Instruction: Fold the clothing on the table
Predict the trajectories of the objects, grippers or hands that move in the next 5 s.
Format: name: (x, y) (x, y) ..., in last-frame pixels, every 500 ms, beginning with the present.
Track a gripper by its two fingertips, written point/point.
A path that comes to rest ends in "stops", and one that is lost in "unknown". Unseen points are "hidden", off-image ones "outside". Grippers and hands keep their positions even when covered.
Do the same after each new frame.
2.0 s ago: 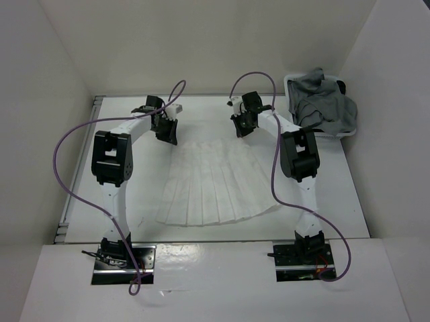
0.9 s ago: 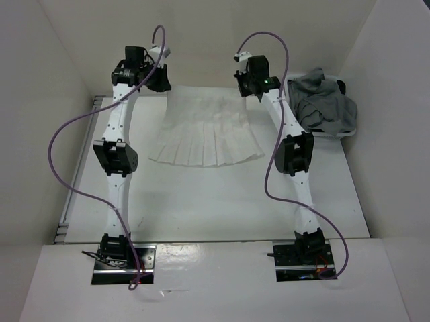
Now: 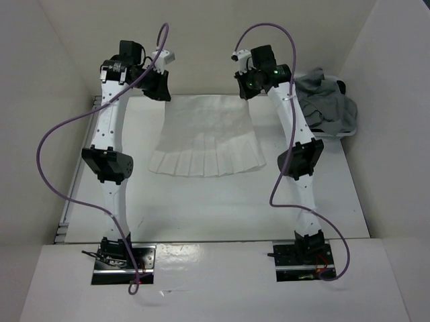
white pleated skirt: (207, 138) (207, 162) (205, 180) (196, 195) (190, 202) (189, 200) (189, 197) (188, 196) (186, 197) (185, 191) (184, 185)
robot's left gripper: (169, 98)/(170, 99) (168, 123)/(169, 124) (165, 154)/(166, 155) (158, 169)/(158, 170) (145, 161)/(158, 176) (140, 160)/(155, 174) (140, 165)/(154, 178) (136, 166)/(152, 177) (127, 155)/(147, 162) stops
robot's right gripper: (240, 97)/(240, 97) (237, 120)/(237, 120) (241, 151)/(241, 151) (225, 183)/(225, 183) (222, 230)/(219, 218) (231, 194)/(233, 179) (229, 197)/(233, 183) (229, 202)/(234, 188) (222, 215)/(225, 197) (217, 213)/(222, 194) (220, 184)/(228, 166)

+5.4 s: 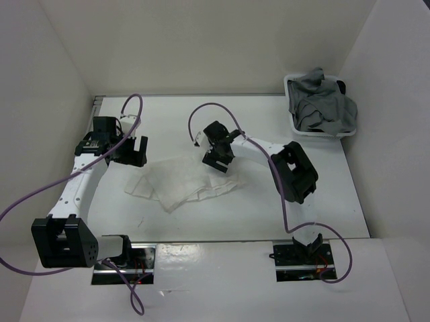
white pleated skirt: (183, 179) (184, 179) (184, 178) (185, 176) (187, 173) (195, 165) (203, 161) (202, 159) stops
robot's left gripper: (124, 156)/(146, 161) (124, 156)/(146, 161) (124, 156)/(145, 160) (122, 156)/(144, 160) (122, 156)/(144, 160) (122, 156)/(144, 160) (135, 159)/(154, 162) (151, 150)/(163, 154) (152, 139)/(162, 144) (154, 145)/(164, 149) (159, 147)/(167, 153)
robot's right gripper: (224, 168)/(232, 151) (218, 159)/(228, 143) (194, 178)/(202, 159) (187, 185)/(195, 167) (183, 184)/(193, 168) (197, 167)/(210, 154) (194, 166)/(205, 152) (230, 147)/(244, 134) (236, 153)/(250, 140) (239, 154)/(253, 142) (239, 155)/(253, 143)

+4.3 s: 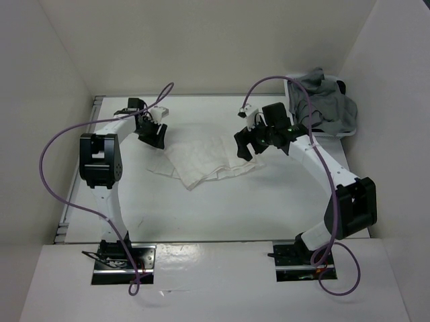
robot's left gripper: (154, 143)/(164, 148) (156, 146)/(164, 152) (164, 150)/(167, 152) (164, 154)/(164, 154) (160, 159)/(160, 159) (160, 161)/(160, 161) (160, 162)/(160, 162) stops
robot's right gripper: (238, 155)/(253, 142) (239, 155)/(253, 142) (239, 156)/(253, 143) (242, 161)/(257, 153) (243, 156)/(259, 151) (247, 153)/(263, 150) (247, 154)/(263, 152) (248, 154)/(261, 152) (246, 155)/(253, 153) (247, 155)/(247, 155) (242, 146)/(242, 146)

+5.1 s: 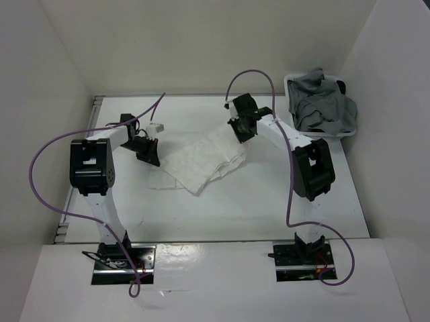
white pleated skirt: (199, 161) (194, 163) (190, 166) (186, 168) (182, 171) stops
robot's left gripper: (159, 166)/(159, 166) (159, 166)/(159, 166) (160, 166)/(160, 166) (160, 166)/(160, 166) (160, 166)/(160, 166) (160, 167)/(160, 167) (159, 167)/(160, 167) (120, 155)/(135, 155) (152, 135)/(163, 144) (164, 165)/(172, 169) (162, 175)/(170, 174)
robot's right gripper: (242, 140)/(242, 140) (225, 135)/(225, 135) (204, 134)/(204, 134) (184, 147)/(184, 147) (169, 158)/(169, 158) (157, 169)/(158, 167) (149, 183)/(159, 164) (189, 157)/(203, 136) (248, 144)/(268, 131) (256, 148)/(276, 137) (256, 150)/(276, 139)

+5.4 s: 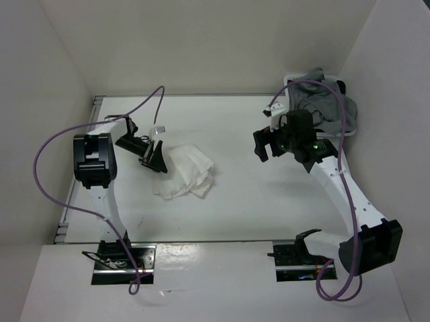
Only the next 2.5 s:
robot's left gripper: (160, 170)/(167, 171) (114, 129)/(135, 136) (91, 167)/(113, 163) (87, 163)/(111, 160) stops
robot's right gripper: (256, 150)/(276, 140) (268, 146)/(289, 137) (299, 145)/(324, 144) (302, 148)/(329, 147) stops

